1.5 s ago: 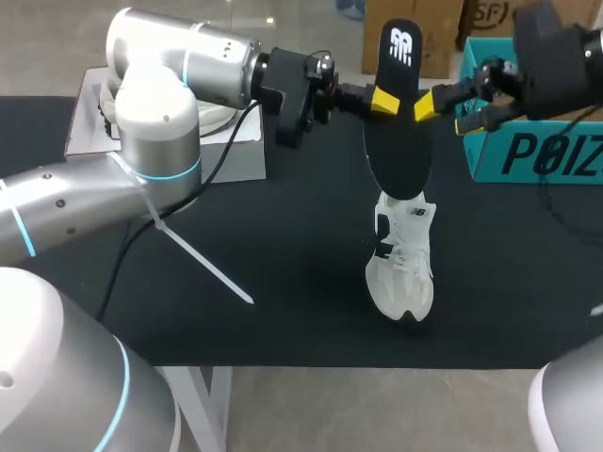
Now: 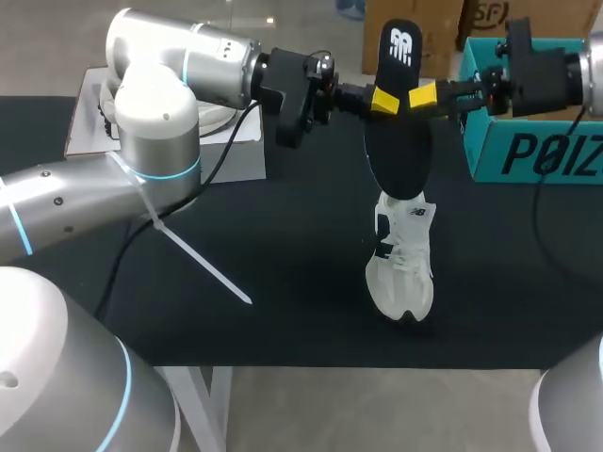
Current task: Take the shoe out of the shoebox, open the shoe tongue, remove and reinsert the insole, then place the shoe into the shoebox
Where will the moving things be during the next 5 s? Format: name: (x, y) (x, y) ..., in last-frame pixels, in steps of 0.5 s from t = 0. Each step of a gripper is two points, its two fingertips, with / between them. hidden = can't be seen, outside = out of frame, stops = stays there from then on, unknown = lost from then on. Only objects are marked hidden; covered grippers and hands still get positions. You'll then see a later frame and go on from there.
black insole: (399, 115) (398, 115) (398, 116) (398, 115) (399, 115) (401, 113) (406, 112) (417, 113) (426, 115) (432, 115) (456, 97)
robot's left gripper: (397, 109)/(396, 111) (397, 109)/(396, 111) (397, 110)/(396, 112) (397, 109)/(396, 111) (397, 109)/(396, 111) (397, 109)/(396, 111) (400, 100)/(394, 119) (383, 92)/(371, 135) (338, 95)/(326, 145) stops
robot's right gripper: (410, 100)/(421, 111) (409, 103)/(415, 109) (412, 112)/(412, 113) (410, 112)/(413, 118) (410, 111)/(413, 119) (407, 111)/(407, 111) (415, 114)/(415, 115) (424, 115)/(425, 116) (434, 115)/(434, 116) (434, 118)/(434, 118) (471, 97)/(472, 98)

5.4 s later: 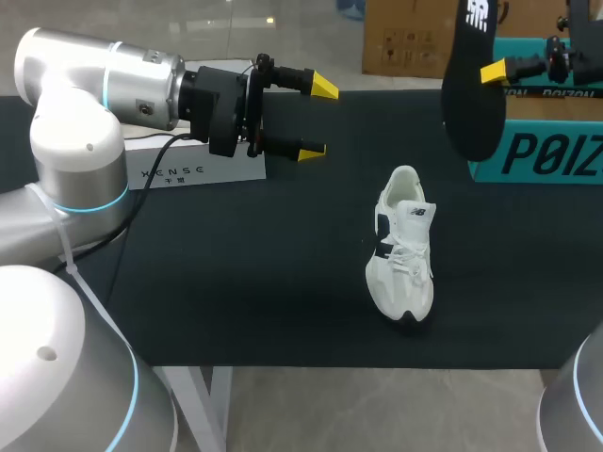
black insole: (474, 72) (473, 71) (462, 109) (440, 115) (429, 115) (421, 118) (410, 129) (407, 141) (407, 160) (404, 172) (403, 184)
robot's right gripper: (481, 77)/(481, 78) (480, 76)/(480, 76) (470, 111)/(470, 112) (449, 116)/(450, 116) (429, 117)/(429, 117) (429, 117)/(429, 118) (415, 128)/(415, 128) (412, 142)/(413, 142) (411, 165)/(411, 165) (411, 178)/(412, 178) (410, 189)/(410, 189)

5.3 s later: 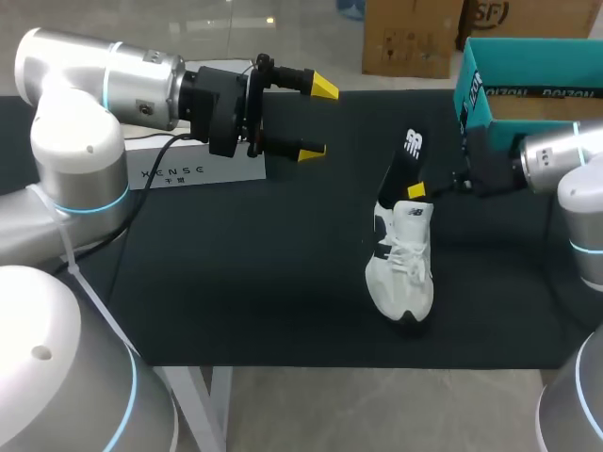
black insole: (403, 191) (406, 179) (407, 175) (406, 186) (404, 195) (401, 205) stops
robot's right gripper: (409, 195)/(410, 195) (415, 184)/(416, 184) (413, 175)/(414, 175) (413, 191)/(414, 191) (407, 212)/(408, 212) (399, 201)/(409, 200) (398, 185)/(410, 183) (407, 187)/(407, 187) (409, 201)/(409, 201) (406, 198)/(414, 197) (399, 193)/(405, 192)

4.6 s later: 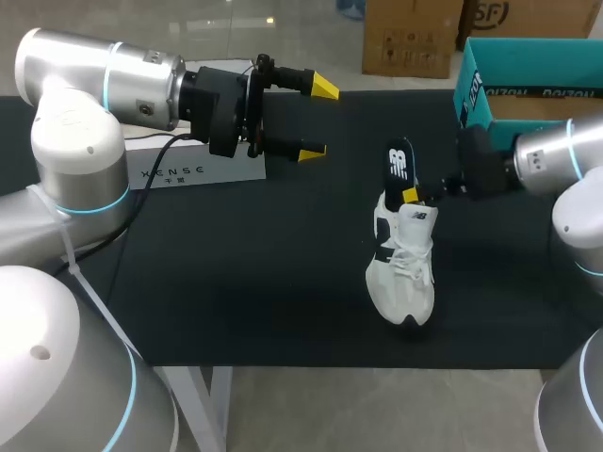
robot's right gripper: (405, 198)/(413, 197) (399, 193)/(402, 193) (406, 200)/(406, 200) (407, 207)/(410, 207) (397, 196)/(407, 194) (408, 188)/(417, 187) (403, 196)/(412, 195) (402, 195)/(403, 195) (404, 208)/(404, 208) (408, 192)/(420, 191) (403, 193)/(414, 192)

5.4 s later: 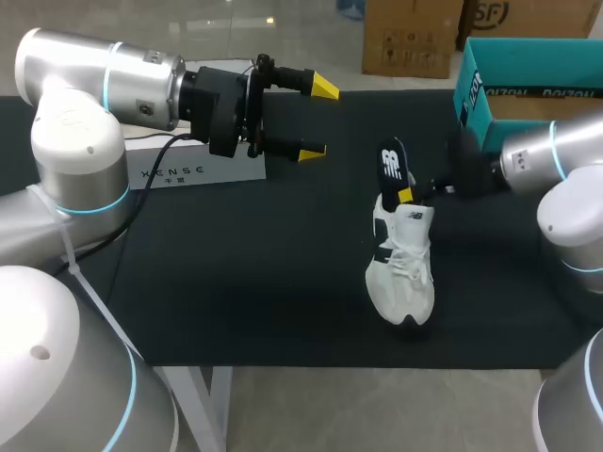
black insole: (398, 207) (400, 219) (405, 228) stops
robot's right gripper: (401, 199)/(402, 199) (404, 215)/(405, 215) (410, 224)/(411, 224) (407, 196)/(427, 195) (408, 195)/(432, 195) (408, 195)/(431, 195) (408, 195)/(431, 195) (408, 195)/(432, 195) (406, 190)/(429, 192) (406, 192)/(428, 194) (418, 196)/(423, 196)

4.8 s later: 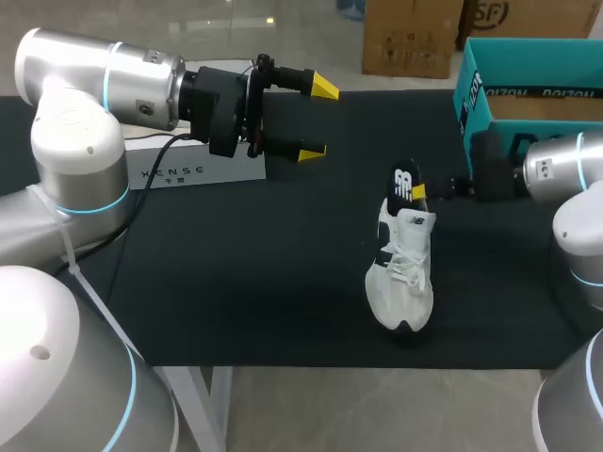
black insole: (402, 227) (404, 232) (406, 236) (408, 242) (408, 240) (407, 239) (408, 248) (408, 252) stops
robot's right gripper: (413, 195)/(424, 196) (423, 197)/(423, 197) (423, 202)/(424, 202) (426, 218)/(426, 218) (412, 205)/(424, 205) (409, 205)/(418, 205) (417, 217)/(418, 217) (414, 221)/(420, 221) (410, 195)/(435, 191) (406, 199)/(440, 191) (401, 195)/(440, 186)

